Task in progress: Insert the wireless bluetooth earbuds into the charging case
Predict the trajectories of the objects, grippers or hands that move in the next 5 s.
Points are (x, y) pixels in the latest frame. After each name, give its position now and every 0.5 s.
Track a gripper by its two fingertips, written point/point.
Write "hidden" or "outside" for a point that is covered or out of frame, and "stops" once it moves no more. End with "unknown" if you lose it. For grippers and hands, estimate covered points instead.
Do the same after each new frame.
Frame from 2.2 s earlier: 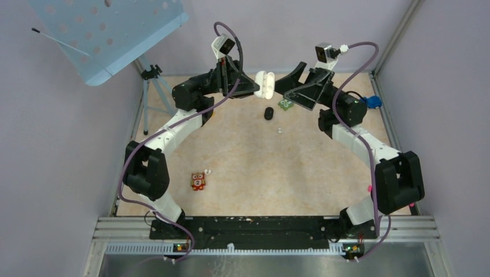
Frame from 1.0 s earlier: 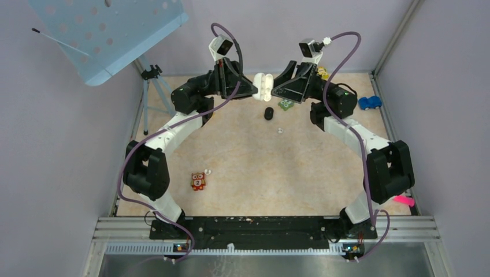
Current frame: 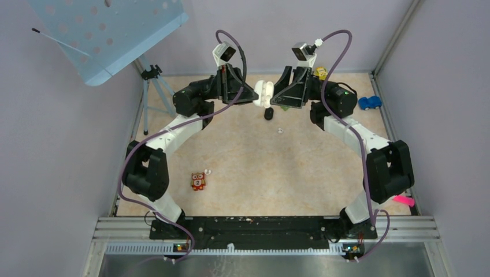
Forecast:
white earbud charging case: (263, 93) (262, 94) (261, 95) (261, 101) (262, 104) (261, 105) stops
robot's left gripper: (261, 96)/(258, 95) (261, 97)/(258, 96) (261, 98)/(258, 97) (261, 102)/(259, 101) (262, 107)/(260, 106) stops
robot's right gripper: (269, 101)/(261, 98) (270, 99)/(263, 97) (273, 97)/(263, 95) (283, 110)/(274, 105) (266, 112)/(267, 109) (262, 105)/(262, 103) (272, 111)/(268, 110) (279, 118)/(271, 113) (272, 107)/(262, 105) stops

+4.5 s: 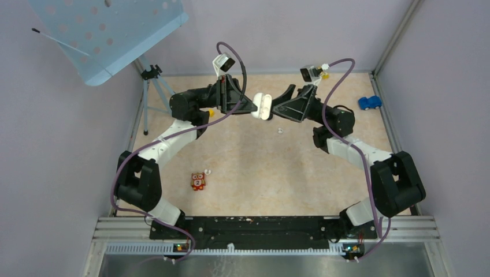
robot's right gripper: (272, 107)/(262, 105) (270, 109)/(260, 106) (268, 110)/(260, 108) (266, 111)/(260, 109) (264, 112)/(259, 111) (264, 113)/(258, 112) (264, 113)/(259, 112) (264, 113)/(259, 111) (267, 112)/(262, 111) (271, 112)/(260, 108) (276, 115)/(271, 109)

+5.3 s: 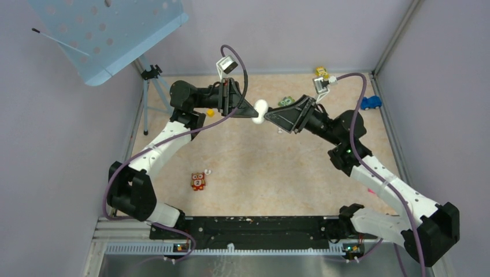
white earbud charging case: (260, 111) (260, 111) (259, 111) (261, 113) (262, 115) (263, 120) (266, 128) stops
robot's left gripper: (259, 114)/(258, 113) (258, 113)/(257, 113) (258, 113)/(257, 113) (259, 115)/(258, 115) (259, 116)/(258, 116) (259, 115)/(256, 113) (255, 115)/(252, 113) (252, 139)/(253, 137) (262, 143)/(260, 140) (264, 136)/(262, 134) (264, 134)/(264, 134)
robot's right gripper: (265, 114)/(266, 111) (261, 111)/(262, 109) (259, 112)/(259, 111) (264, 115)/(263, 114) (264, 116)/(264, 116) (266, 120)/(265, 120) (269, 129)/(270, 129) (271, 131)/(271, 131) (268, 129)/(268, 129) stops

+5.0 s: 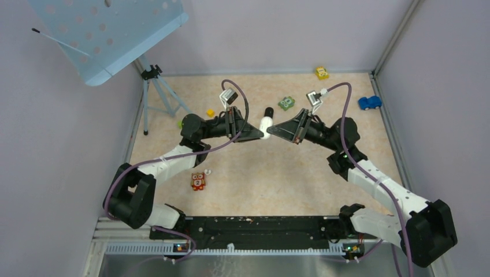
white earbud charging case: (266, 128) (266, 128) (266, 126) (266, 125) (265, 118) (260, 107) stops
robot's left gripper: (264, 134)/(264, 134) (265, 134)/(264, 133) (263, 132)/(263, 132) (261, 132)/(261, 131) (259, 123)/(258, 122) (256, 112)/(255, 110) (254, 109)/(253, 108) stops
robot's right gripper: (267, 129)/(267, 129) (268, 131)/(269, 131) (273, 130)/(274, 130) (278, 132)/(276, 130) (277, 131)/(272, 128) (276, 118)/(272, 118) (271, 106)/(266, 108) (263, 107)/(260, 109) stops

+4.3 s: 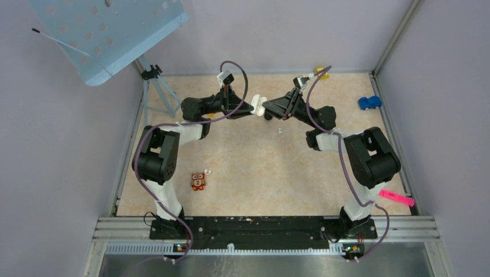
white earbud charging case: (259, 105) (258, 105) (257, 104) (256, 104) (256, 105) (257, 110) (259, 123) (259, 125) (257, 127) stops
robot's left gripper: (254, 109)/(253, 108) (253, 108)/(252, 107) (253, 109)/(252, 107) (252, 109)/(251, 107) (253, 111)/(250, 105) (242, 118)/(236, 110) (226, 104)/(234, 101) (242, 115)/(258, 114) (251, 122)/(264, 123) (249, 120)/(261, 121) (254, 120)/(257, 121)
robot's right gripper: (262, 103)/(260, 105) (261, 104)/(260, 105) (260, 106)/(258, 107) (259, 106)/(258, 107) (259, 106)/(257, 107) (259, 111)/(258, 112) (261, 124)/(260, 126) stops

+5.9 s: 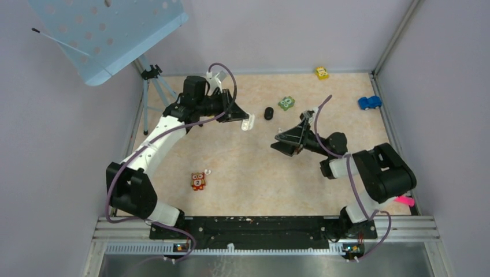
white earbud charging case: (248, 122) (253, 122) (256, 122) (256, 124) (256, 124) (256, 124) (255, 125) (265, 136) (279, 152) (281, 157) (280, 159)
robot's left gripper: (246, 117)/(248, 116) (253, 116)/(255, 116) (257, 116)/(258, 116) (257, 118)/(258, 117) (257, 118)/(258, 118) (257, 118)/(258, 118) (256, 118)/(257, 117) (243, 115)/(251, 113) (208, 142)/(219, 140) (205, 170)/(207, 170) (209, 175)/(212, 174)
robot's right gripper: (275, 136)/(271, 144) (276, 134)/(282, 137) (274, 130)/(277, 131) (262, 122)/(264, 123) (260, 121)/(261, 123) (259, 122)/(259, 123) (258, 122)/(258, 122) (260, 129)/(261, 129) (283, 150)/(285, 151) (283, 155)/(284, 156) (282, 155)/(284, 156)

